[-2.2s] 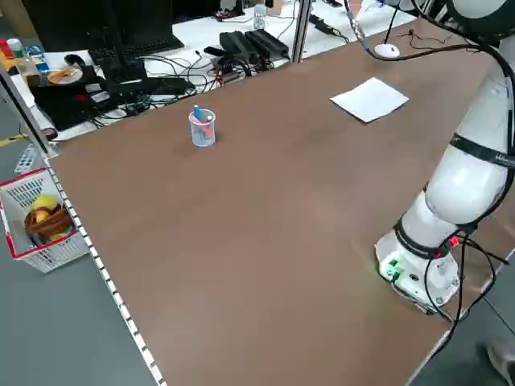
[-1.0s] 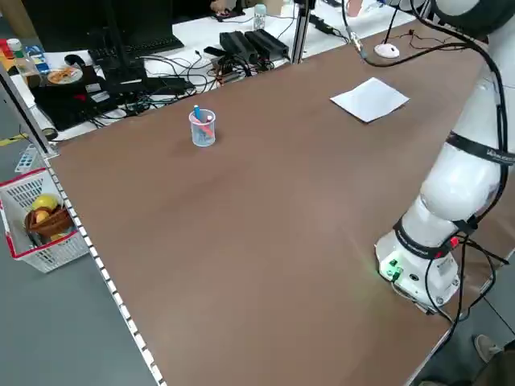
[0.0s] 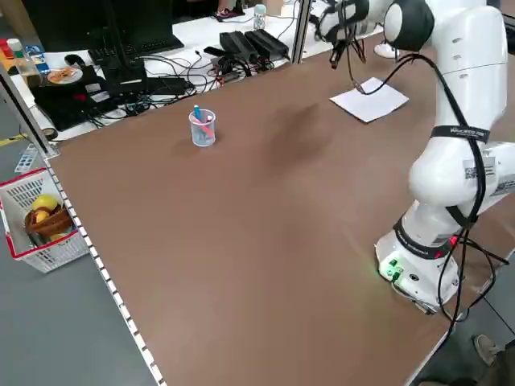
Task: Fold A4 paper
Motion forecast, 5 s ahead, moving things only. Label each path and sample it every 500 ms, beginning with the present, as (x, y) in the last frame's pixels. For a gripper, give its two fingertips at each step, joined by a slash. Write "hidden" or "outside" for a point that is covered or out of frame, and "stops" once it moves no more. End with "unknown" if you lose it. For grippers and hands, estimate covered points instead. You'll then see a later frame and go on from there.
left gripper: (332, 68)/(336, 69) (336, 86)/(338, 87) (336, 93)/(339, 94) (337, 100)/(339, 101) stops
right gripper: (412, 56)/(414, 60) (404, 74)/(406, 77) (400, 80)/(402, 83) (396, 87)/(398, 89) (394, 89)/(396, 91) (393, 88)/(395, 91) (392, 88)/(394, 90) (391, 84)/(393, 87) (391, 80)/(392, 82) (390, 76)/(391, 78) (389, 73)/(390, 75)

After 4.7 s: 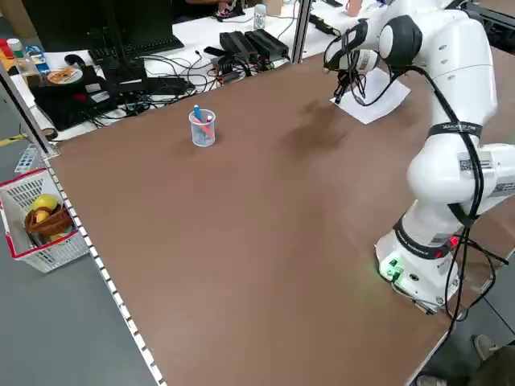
white sheet of paper: (372, 96) (371, 95) (369, 96) (365, 98) (362, 101) (359, 103) stops
left gripper: (336, 103)/(339, 104) (335, 103)/(338, 104) (335, 103)/(337, 104) (334, 103)/(337, 104) (334, 103)/(336, 104) (328, 101)/(331, 102) (317, 94)/(321, 95) (306, 83)/(309, 85) (296, 73)/(300, 74) (275, 61)/(278, 63) (271, 44)/(274, 45)
right gripper: (389, 75)/(391, 76) (388, 72)/(390, 74) (386, 78)/(388, 79) (383, 88)/(385, 89) (380, 98)/(383, 99) (377, 105)/(380, 106) (375, 107)/(378, 109) (373, 107)/(376, 108) (367, 101)/(370, 102) (363, 100)/(366, 101) (359, 96)/(362, 98)

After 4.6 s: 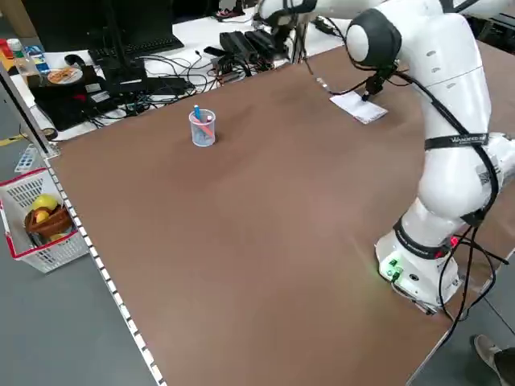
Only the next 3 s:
left gripper: (270, 59)/(274, 60) (271, 40)/(274, 42) (271, 22)/(274, 23) (272, 9)/(276, 10) (278, 17)/(281, 18) (279, 21)/(282, 22) (273, 19)/(276, 21)
right gripper: (362, 100)/(365, 101) (358, 95)/(361, 97) (353, 91)/(357, 93) (352, 83)/(355, 85) (363, 62)/(367, 64) (370, 49)/(373, 51) outside

